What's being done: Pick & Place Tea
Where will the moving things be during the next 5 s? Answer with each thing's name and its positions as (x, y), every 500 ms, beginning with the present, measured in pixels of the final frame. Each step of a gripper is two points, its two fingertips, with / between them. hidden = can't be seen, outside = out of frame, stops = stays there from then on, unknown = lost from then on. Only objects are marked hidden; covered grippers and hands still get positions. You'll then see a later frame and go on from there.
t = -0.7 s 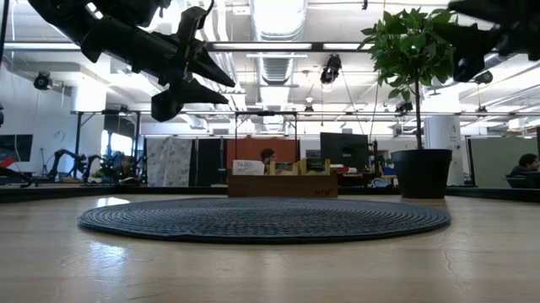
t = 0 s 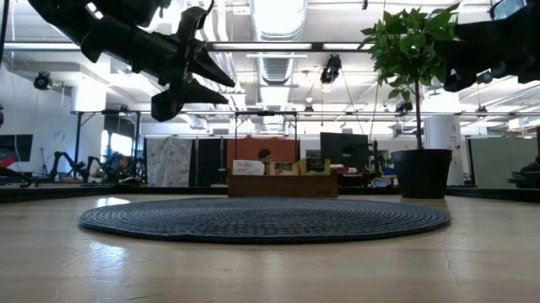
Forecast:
robot's left gripper: (228, 100)/(234, 86) (228, 100)/(234, 86) (202, 62)/(203, 48) (160, 48)/(155, 36) (146, 60)/(139, 50) (141, 78)/(134, 69) (141, 88)/(134, 81) stops

